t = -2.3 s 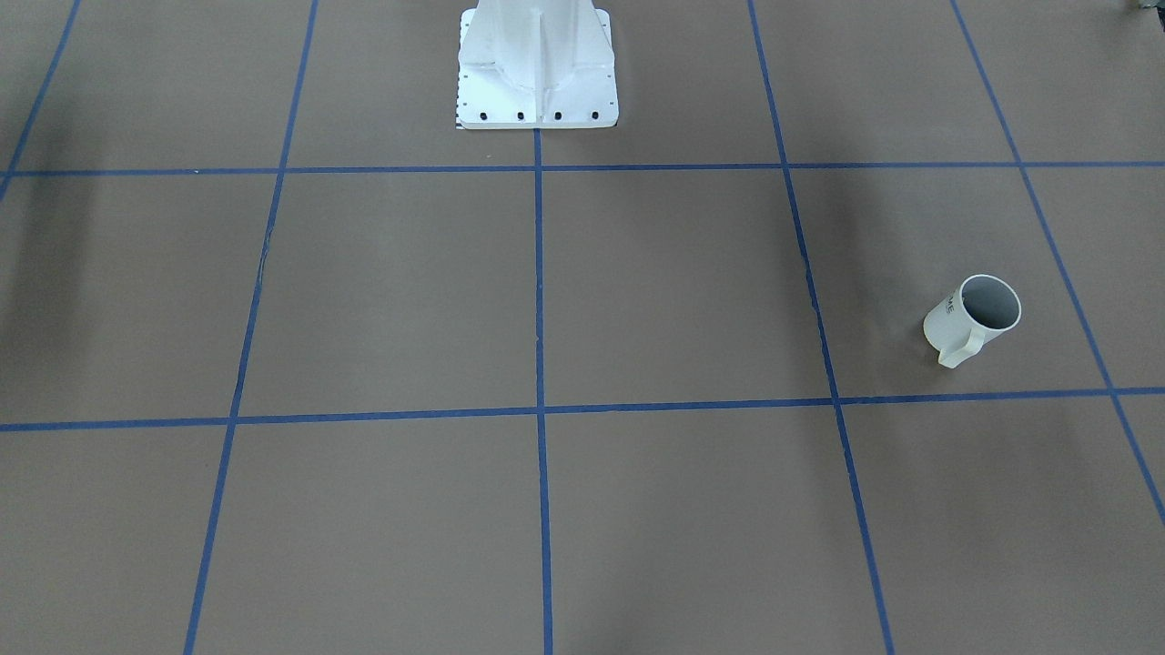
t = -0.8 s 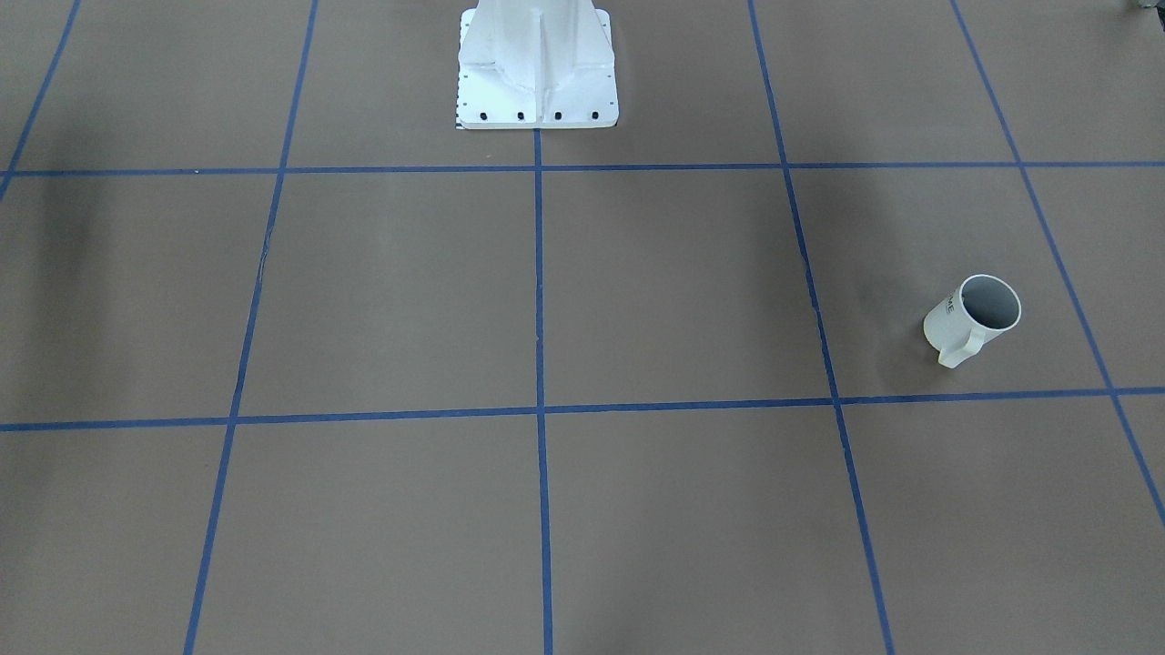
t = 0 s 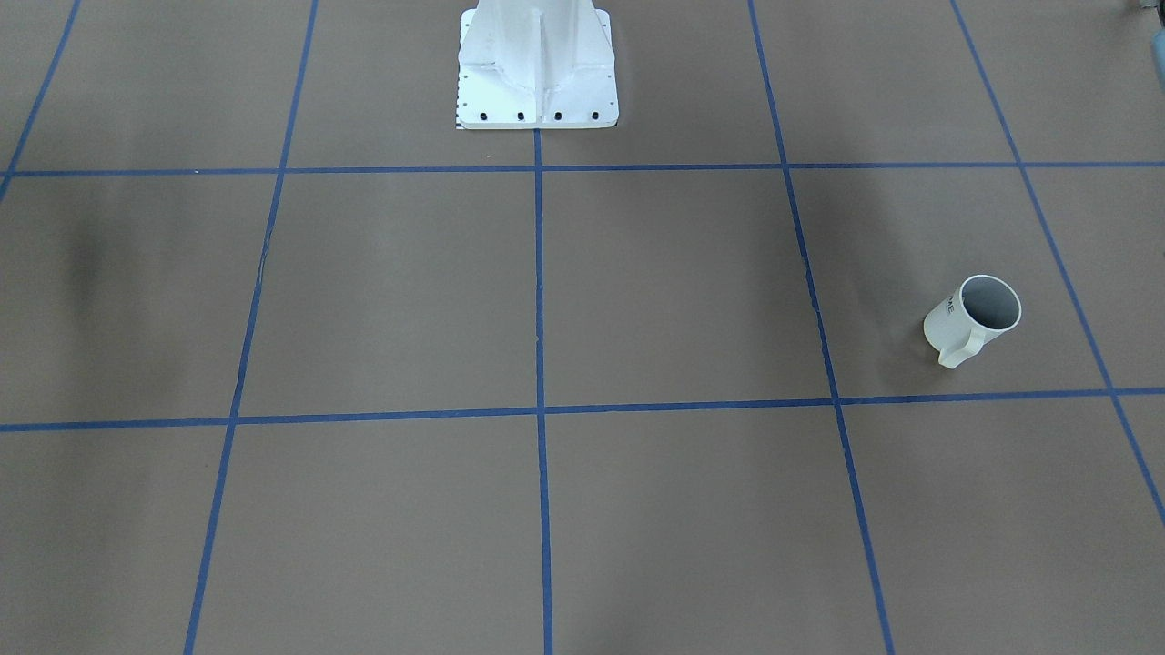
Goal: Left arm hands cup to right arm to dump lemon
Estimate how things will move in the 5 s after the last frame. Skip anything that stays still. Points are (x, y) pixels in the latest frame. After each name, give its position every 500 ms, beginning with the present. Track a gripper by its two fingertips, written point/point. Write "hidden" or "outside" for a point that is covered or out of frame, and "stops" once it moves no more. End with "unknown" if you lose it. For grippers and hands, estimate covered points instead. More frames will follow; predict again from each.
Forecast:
white HOME mug: (970, 320) (970, 320) (970, 320) (968, 318) (957, 306) (929, 318) (884, 353) (773, 382) (679, 381) (599, 366) (560, 351)
yellow-green lemon: hidden hidden hidden hidden hidden hidden hidden hidden hidden (604, 358) (566, 342)
robot's left gripper: outside (1106, 299)/(1039, 291) (1051, 314)/(990, 309) (1014, 321)/(1002, 319) (996, 310)/(994, 309) (987, 305)/(985, 304) (932, 338)/(930, 339) (813, 364)/(811, 365) (698, 361)/(696, 362) (637, 342)/(635, 343) (592, 325)/(590, 326)
robot's right gripper: outside (75, 319)/outside (90, 321)/outside (89, 321)/outside (93, 321)/(1, 351) (147, 332)/(60, 376) (266, 371)/(184, 420) (417, 351)/(348, 403) (507, 320)/(441, 360) (532, 303)/(470, 340) (535, 299)/(476, 336)

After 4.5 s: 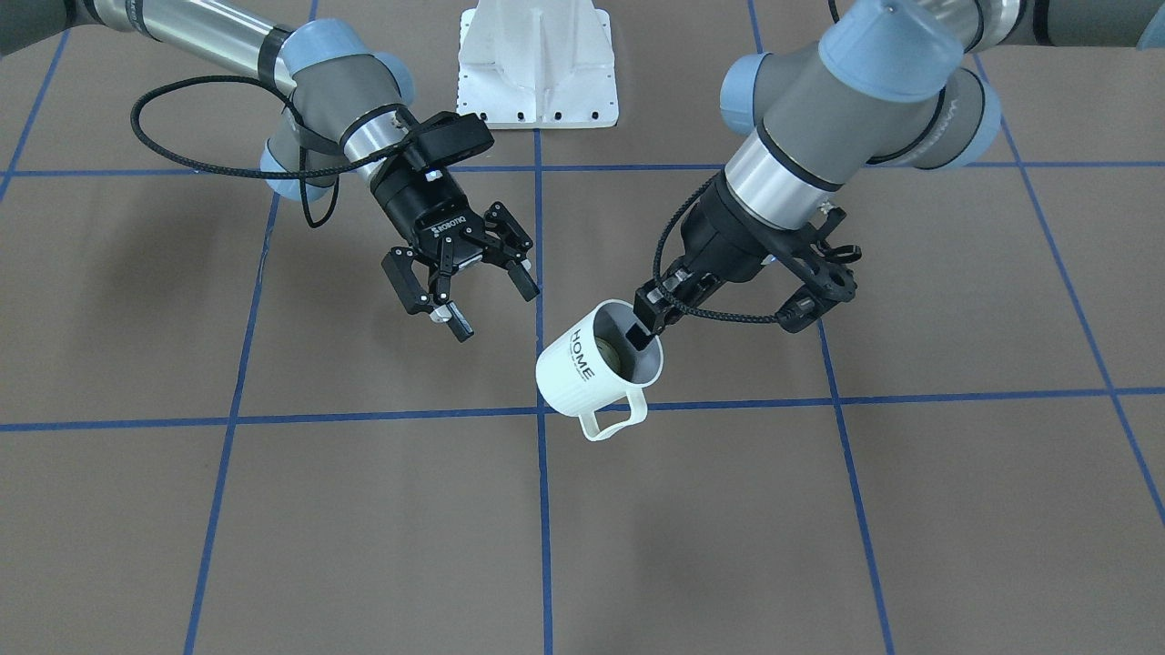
white HOME mug: (599, 366) (560, 351) (542, 340) (527, 329) (515, 319) (508, 310) (502, 302) (493, 313) (484, 329) (475, 346) (475, 346)
yellow-green lemon: (604, 358) (566, 342) (547, 331) (531, 321) (518, 312) (512, 303) (505, 295) (495, 308) (484, 326) (473, 344) (472, 347)
robot's left gripper: (637, 342)/(635, 343) (592, 325)/(590, 326) (575, 313)/(573, 314) (558, 303)/(556, 304) (550, 298)/(547, 299) (547, 292)/(545, 293) (541, 283)/(538, 284) (539, 278)/(535, 280) (581, 265)/(539, 270) (647, 269)/(581, 275) (654, 272)/(588, 278)
robot's right gripper: (532, 303)/(470, 340) (535, 299)/(476, 336) (531, 303)/(469, 337) (529, 304)/(467, 338) (529, 304)/(467, 338) (526, 307)/(462, 339) (524, 309)/(460, 341) (524, 309)/(460, 341) (517, 317)/(459, 346) (509, 319)/(449, 350) (508, 318)/(448, 349)

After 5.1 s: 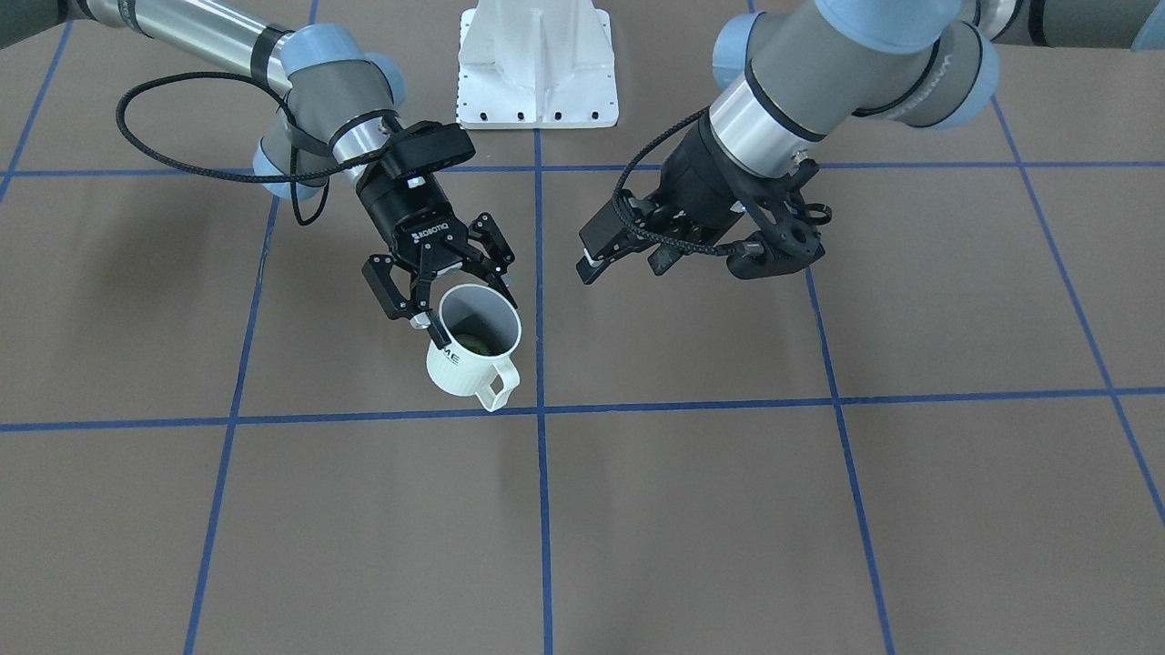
white HOME mug: (475, 346) (439, 356) (400, 365) (261, 327) (175, 295) (95, 263) (15, 232) hidden hidden hidden hidden
yellow-green lemon: (471, 348) (441, 362) (411, 377) hidden hidden hidden hidden hidden hidden hidden hidden
robot's left gripper: (657, 274)/(592, 279) (750, 313)/(686, 315) (931, 349)/(864, 339) (1113, 343)/(1036, 324) outside outside outside outside stops
robot's right gripper: (507, 319)/(446, 350) (488, 329)/(419, 363) (413, 345)/(334, 379) (288, 311)/(205, 340) (167, 253)/(88, 278) (25, 208)/outside outside outside outside outside outside

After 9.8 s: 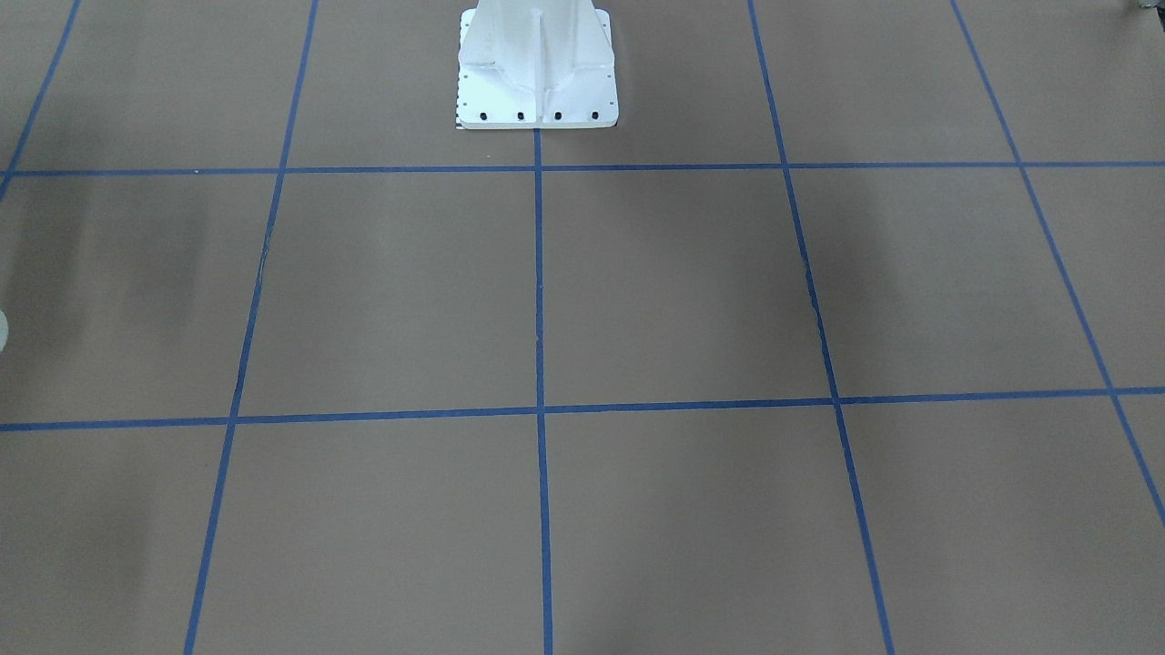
white HOME mug: (0, 329) (113, 392) (226, 441) (340, 462) (411, 442) (473, 408) (518, 374) (534, 362) stops
robot's left gripper: outside outside/(1150, 290) (1056, 327)/(989, 311) (898, 319)/(826, 306) (765, 334)/(684, 331) (692, 348)/(611, 346) (662, 344)/(582, 341) (622, 343)/(575, 341) (603, 343)/(569, 342) stops
robot's right gripper: outside (110, 377)/(31, 435) (272, 416)/(199, 472) (379, 438)/(306, 486) (446, 428)/(373, 470) (513, 382)/(445, 420) (554, 349)/(492, 382) (569, 339)/(509, 370) stops

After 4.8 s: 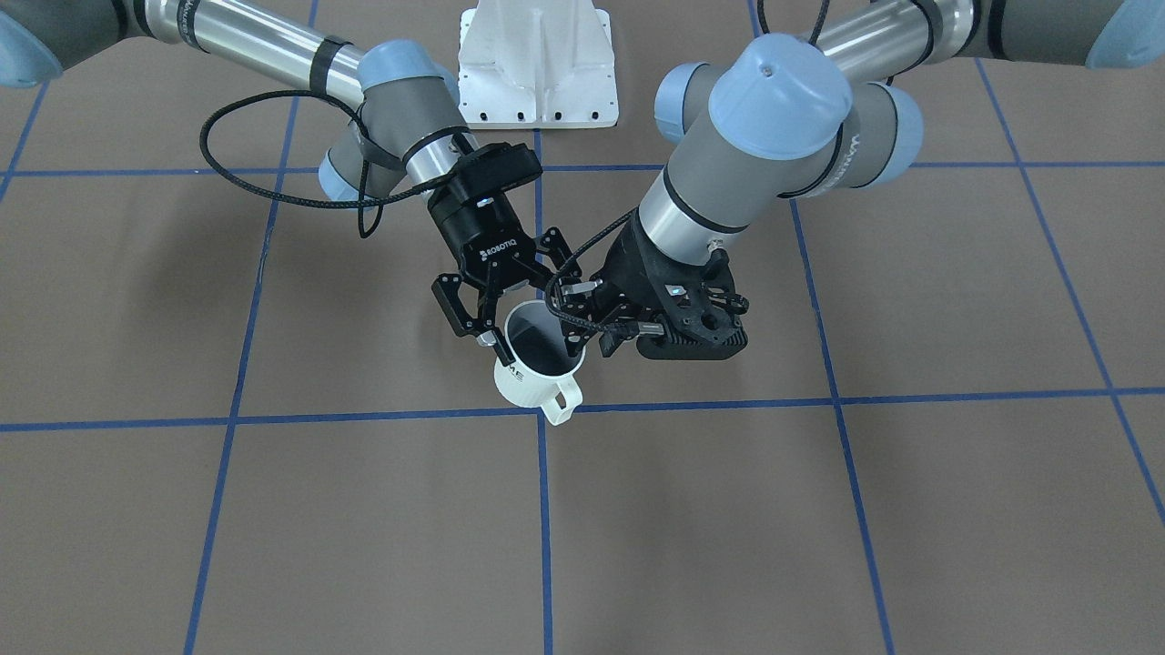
white HOME mug: (539, 358) (539, 357) (539, 356) (539, 355) (539, 355) (545, 362) (552, 371) (586, 376) (644, 379) (748, 363) (873, 333)
robot's left gripper: (602, 350)/(570, 349) (594, 347)/(565, 345) (587, 344)/(567, 344) (578, 343)/(574, 343) (581, 348)/(577, 348) (584, 353)/(580, 353) (591, 358)/(588, 358) (617, 367)/(613, 367) (669, 371)/(665, 371) (781, 359)/(778, 359) (920, 322)/(917, 322)
robot's right gripper: (575, 334)/(514, 366) (577, 333)/(516, 365) (578, 333)/(517, 365) (576, 333)/(516, 364) (578, 306)/(510, 340) (569, 250)/(503, 280) (555, 198)/(485, 225) (526, 241)/(447, 266) (435, 337)/(344, 368) (260, 383)/(152, 417) (58, 390)/outside

